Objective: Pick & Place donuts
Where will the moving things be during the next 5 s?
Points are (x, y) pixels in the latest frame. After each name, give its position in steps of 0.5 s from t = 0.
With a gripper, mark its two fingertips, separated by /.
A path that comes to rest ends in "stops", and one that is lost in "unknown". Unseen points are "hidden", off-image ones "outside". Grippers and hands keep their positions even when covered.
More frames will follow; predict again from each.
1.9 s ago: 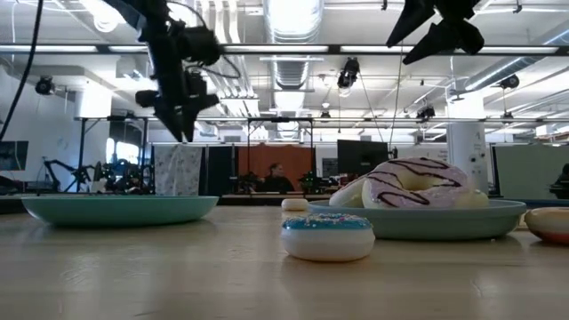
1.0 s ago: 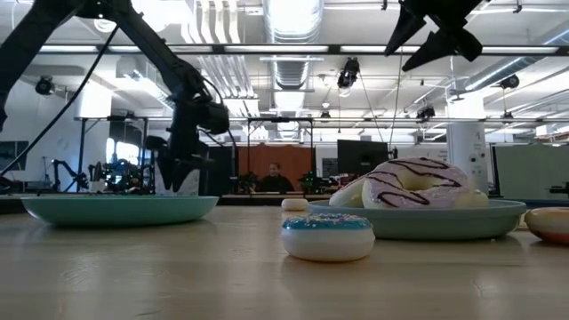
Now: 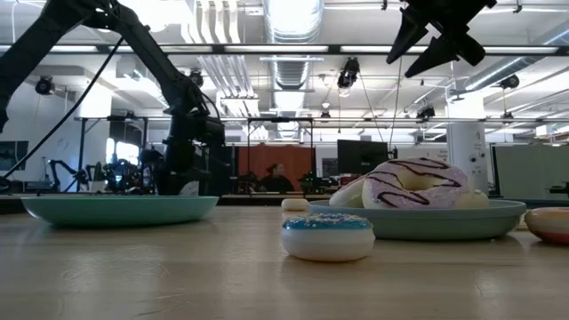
small red-iced donut: hidden (181, 192) (235, 90) hidden hidden hidden hidden hidden hidden hidden hidden
robot's left gripper: (164, 198)/(168, 199) (170, 193)/(170, 193) (230, 75)/(230, 75) outside outside outside outside outside outside outside (250, 10)/(248, 4)
robot's right gripper: (388, 64)/(404, 76) (388, 65)/(404, 77) (348, 31)/(356, 52) (272, 4)/(272, 32) outside/(243, 13) outside/(250, 11) outside/(248, 11) outside/(247, 4) outside/(249, 8) outside/(250, 3) (252, 7)/(252, 8)

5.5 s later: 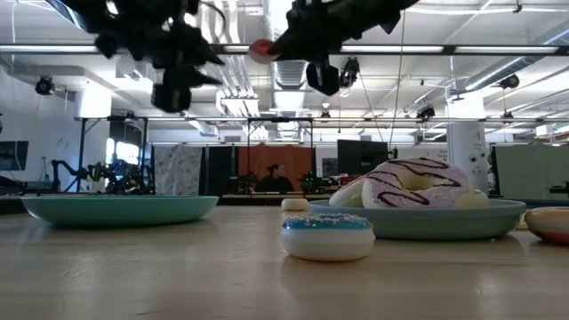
small red-iced donut: (262, 52) (232, 100) (202, 148) (177, 188) hidden hidden hidden hidden hidden hidden hidden
small yellow donut: (294, 204) (294, 204) (294, 204) (294, 204) (294, 204) (294, 204) (294, 204) (286, 205) (279, 205) stops
teal plate: (120, 211) (123, 211) (127, 211) (130, 211) (149, 211) stops
robot's left gripper: (219, 75)/(221, 61) (193, 31)/(194, 18) (188, 36)/(189, 24) (183, 46)/(184, 34) (170, 69)/(173, 59) (168, 75)/(171, 65) (168, 77)/(172, 67) (169, 78)/(173, 68) (169, 78)/(173, 68) (172, 88)/(176, 78) (241, 136)/(247, 128)
robot's right gripper: (268, 56)/(268, 57) (212, 117)/(213, 117) (179, 185)/(179, 186) (178, 180)/(189, 191) (214, 160)/(226, 169) (276, 159)/(285, 160) (294, 190)/(304, 190) (300, 207)/(310, 208) (288, 197)/(296, 200) (270, 156)/(277, 161) (318, 86)/(326, 90)

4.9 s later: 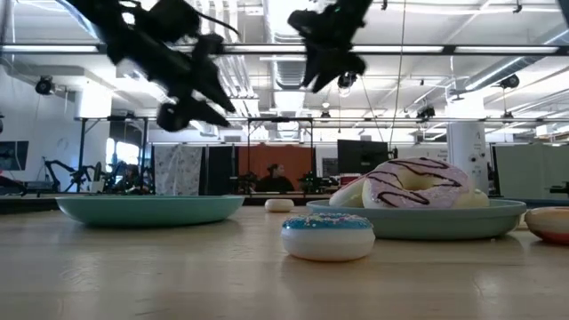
small yellow donut: (279, 205) (279, 205) (279, 205) (282, 205) (282, 156) (279, 90) (274, 33) (277, 34) (279, 34) (287, 42) (299, 54)
robot's left gripper: (231, 122)/(236, 113) (263, 173)/(270, 168) (264, 199)/(271, 194) (273, 206)/(279, 203) (282, 185)/(282, 185) (267, 47)/(267, 47) (274, 43)/(274, 43) (277, 44)/(277, 44) (279, 45)/(279, 45) (285, 59)/(285, 55) (268, 79)/(273, 63)
robot's right gripper: (304, 89)/(312, 93) (353, 90)/(362, 96) (350, 81)/(359, 88) (350, 82)/(359, 88) (349, 82)/(358, 88) (307, 30)/(308, 35) (292, 25)/(290, 31) (285, 30)/(281, 34) (286, 29)/(282, 33) (287, 38)/(286, 39) (301, 51)/(301, 51)

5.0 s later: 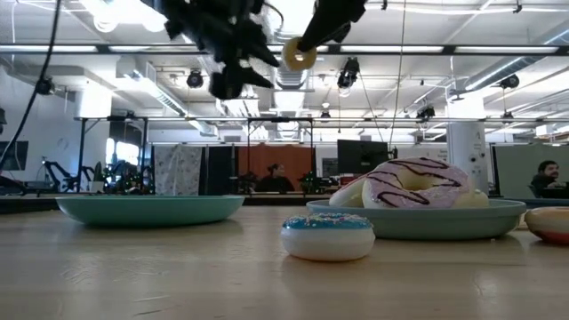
small yellow donut: (299, 54) (243, 85) (173, 157) (186, 172) (198, 187) (205, 196) stops
robot's left gripper: (268, 79)/(273, 63) (214, 18)/(219, 5) (171, 20)/(175, 12) (156, 33)/(159, 27) (146, 32)/(149, 24) (144, 38)/(147, 30) (144, 108)/(149, 104) (138, 171)/(146, 169) (133, 194)/(142, 194) (120, 195)/(129, 194) (119, 189)/(128, 188)
robot's right gripper: (301, 51)/(301, 51) (246, 77)/(246, 78) (177, 147)/(178, 148) (174, 183)/(178, 186) (199, 192)/(219, 200) (205, 161)/(231, 172) (242, 104)/(263, 112) (248, 94)/(267, 102) (253, 103)/(269, 110) stops

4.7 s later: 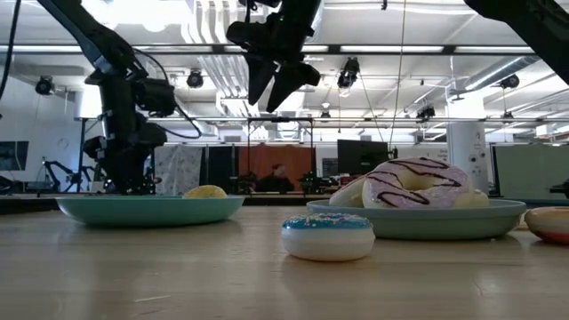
small white drizzled donut: hidden hidden hidden hidden (187, 83) (199, 70) (212, 60) (213, 63) (220, 72) (217, 82) (193, 114)
robot's left gripper: (126, 186)/(134, 185) (116, 197)/(125, 197) (122, 200)/(124, 200) (182, 137)/(182, 137) (192, 87)/(192, 87) (203, 78)/(203, 78) (215, 68)/(215, 68) (216, 70)/(216, 70) (222, 86)/(223, 77) (202, 89)/(205, 77) (163, 11)/outside
robot's right gripper: (253, 105)/(269, 111) (251, 104)/(267, 111) (251, 105)/(266, 111) (230, 83)/(239, 90) (215, 52)/(215, 52) (213, 55)/(212, 54) (213, 55)/(212, 54) (220, 62)/(219, 62) (220, 65)/(220, 65) (223, 73)/(223, 74) (196, 110)/(198, 111)

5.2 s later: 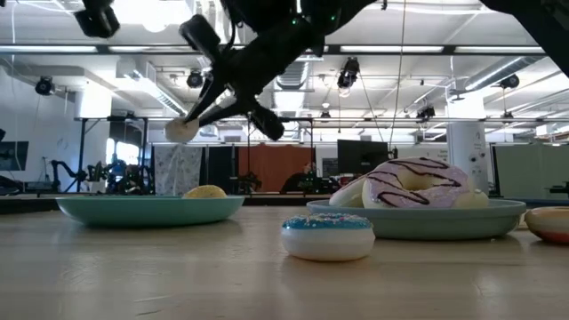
small white drizzled donut: (181, 130) (175, 184) hidden hidden hidden hidden hidden hidden hidden hidden hidden
robot's left gripper: outside (145, 6)/outside (144, 11)/outside (143, 13)/outside (142, 14)/outside (142, 38)/(139, 22) (140, 36)/(137, 20) (138, 33)/(135, 17) (140, 37)/(138, 21) stops
robot's right gripper: (187, 122)/(189, 124) (185, 181)/(187, 183) (193, 189)/(203, 193) (207, 188)/(231, 194) (221, 156)/(231, 161) (255, 142)/(255, 148) (271, 112)/(277, 112) (233, 139)/(243, 137) (299, 137)/(299, 140) (315, 173)/(304, 181) (316, 196)/(299, 198)

